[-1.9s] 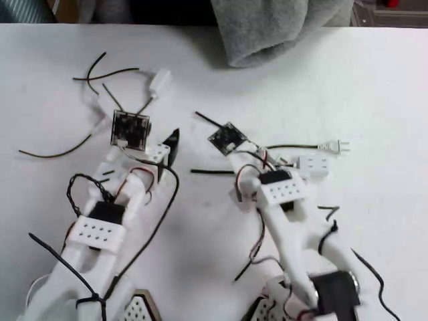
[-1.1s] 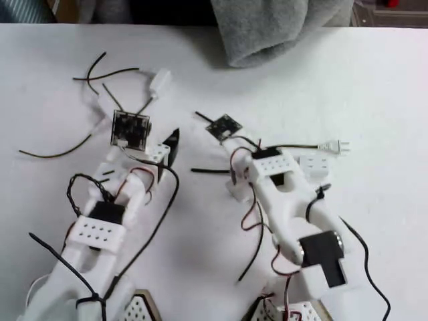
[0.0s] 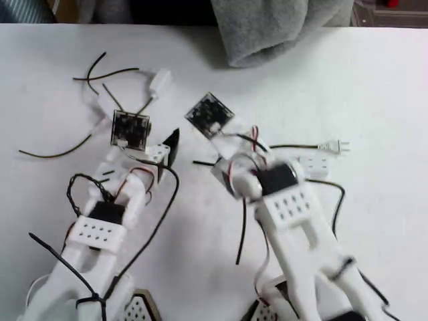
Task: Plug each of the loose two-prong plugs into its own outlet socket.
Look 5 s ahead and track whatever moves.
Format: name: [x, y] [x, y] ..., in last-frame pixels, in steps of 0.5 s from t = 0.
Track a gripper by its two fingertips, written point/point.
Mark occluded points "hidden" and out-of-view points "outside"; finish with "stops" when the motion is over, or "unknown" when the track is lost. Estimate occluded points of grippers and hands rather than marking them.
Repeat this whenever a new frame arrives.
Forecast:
white two-prong plug with black cord: [243, 182] [244, 170] [245, 158] [246, 156] [246, 158] [242, 165] [246, 159] [246, 159] [241, 168] stops
left gripper: [149, 123]/[178, 128] [156, 115]/[184, 119] [163, 106]/[191, 110] [222, 118]/[245, 130] [238, 127]/[260, 140] [222, 117]/[245, 128] [215, 118]/[238, 128] [202, 106]/[225, 115] [221, 118]/[243, 128] [227, 124]/[249, 135] [219, 121]/[241, 131]
right gripper: [238, 176]/[247, 172] [238, 164]/[248, 160] [239, 153]/[250, 149] [240, 152]/[251, 147] [241, 153]/[251, 149] [234, 160]/[246, 154] [239, 156]/[251, 152] [239, 157]/[251, 153] [233, 164]/[244, 158] stops

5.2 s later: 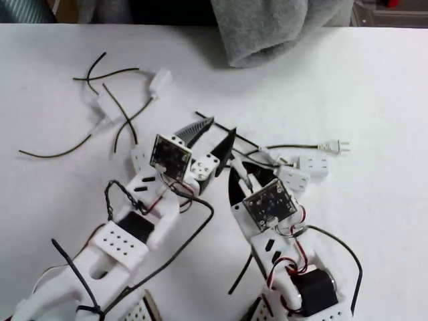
white two-prong plug with black cord: [239, 168] [245, 164] [247, 161] [246, 161] [245, 164] [242, 168] [241, 171] [243, 177] [249, 211] [251, 222] [251, 222]
left gripper: [213, 118]/[236, 128] [217, 124]/[239, 135] [210, 119]/[232, 129] [215, 117]/[237, 126] [233, 128]/[254, 139] [217, 118]/[239, 127] [225, 126]/[247, 137] [230, 129]/[252, 141] [226, 134]/[246, 144] [188, 112]/[209, 120] [163, 107]/[185, 112]
right gripper: [232, 167]/[243, 161] [238, 162]/[249, 157] [241, 160]/[252, 155] [240, 160]/[251, 156] [238, 163]/[249, 158] [235, 167]/[246, 161] [233, 167]/[245, 161] [235, 173]/[246, 166] [241, 173]/[247, 169] [260, 167]/[265, 164] [256, 167]/[263, 165]

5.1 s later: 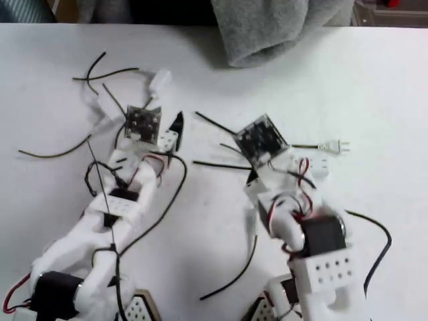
white two-prong plug with black cord: [251, 222] [251, 222] [251, 222] [252, 223] [255, 224] [258, 225] [267, 226] [266, 229] [249, 224] [247, 211] [242, 211]
left gripper: [159, 108]/[181, 112] [154, 107]/[176, 110] [149, 105]/[171, 109] stops
right gripper: [254, 168]/[261, 165] [248, 186]/[259, 181] [242, 204]/[256, 198] [243, 212]/[258, 206] [248, 215]/[263, 210] [253, 218]/[268, 214] [260, 222]/[272, 219] [260, 226]/[270, 223] [244, 221]/[253, 217] [241, 209]/[250, 205] [237, 210]/[245, 206]

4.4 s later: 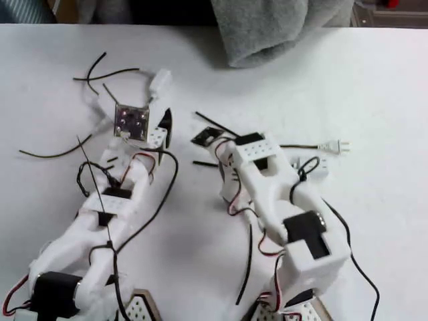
white two-prong plug with black cord: [247, 211] [243, 211] [238, 211] [235, 214] [235, 214] [235, 212] [236, 192] [233, 188] [232, 183] [231, 177] [231, 176]
left gripper: [147, 105]/[169, 108] [147, 105]/[169, 108] [147, 105]/[169, 108] [147, 105]/[169, 108] [147, 105]/[169, 108] [147, 105]/[169, 108] [148, 105]/[170, 109] [164, 108]/[186, 112] [193, 110]/[213, 117] [221, 112]/[241, 123] [229, 118]/[248, 129]
right gripper: [242, 209]/[251, 205] [237, 210]/[246, 206] [232, 211]/[241, 206] [229, 214]/[238, 209] [230, 213]/[238, 208] [230, 211]/[239, 206] [230, 188]/[239, 183] [227, 185]/[237, 179] [225, 179]/[236, 173] [224, 174]/[234, 167] [224, 173]/[235, 166]

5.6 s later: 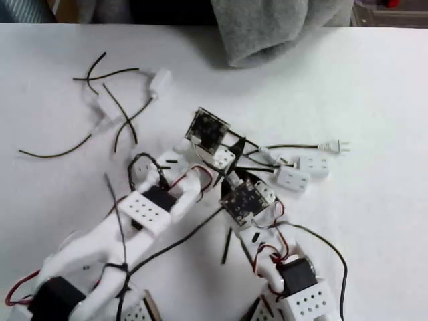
white two-prong plug with black cord: [233, 178] [244, 167] [248, 165] [244, 168] [245, 172] [247, 174] [248, 175] [249, 176] [251, 174] [257, 168] [265, 161]
left gripper: [226, 127]/[245, 138] [221, 143]/[238, 152] [218, 127]/[236, 136] [220, 116]/[242, 127] [226, 136]/[246, 150] [227, 140]/[246, 153] [226, 138]/[246, 152] [225, 137]/[245, 151] [225, 141]/[245, 154] [210, 139]/[229, 149] [172, 120]/[193, 121]
right gripper: [225, 175]/[236, 168] [237, 166]/[248, 161] [241, 165]/[252, 160] [237, 167]/[248, 162] [238, 171]/[249, 166] [240, 173]/[250, 168] [241, 174]/[252, 168] [242, 174]/[253, 169] [245, 173]/[256, 167] [251, 168]/[262, 163] [259, 161]/[270, 157]

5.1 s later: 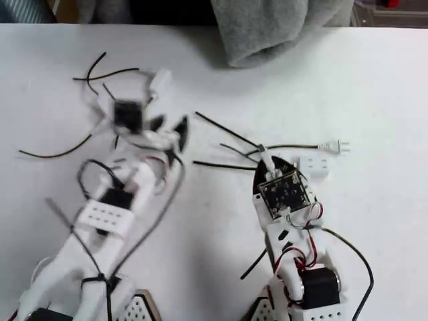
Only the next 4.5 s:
white outlet socket with black cord: [140, 161] [140, 161] [140, 161] [140, 161] [139, 161] [153, 164] [187, 170] [215, 176] stops
white outlet socket with black cord: [292, 179] [292, 179] [292, 179] [292, 179] [292, 179] [292, 179] [294, 179] [303, 183] stops
left gripper: [164, 116]/[186, 116] [135, 118]/[159, 119] [107, 120]/[132, 122] [113, 123]/[130, 123] [119, 125]/[128, 125] [129, 128]/[135, 129] [159, 133]/[164, 135] [199, 137]/[204, 140] [180, 128]/[191, 131] [99, 107]/[118, 105]

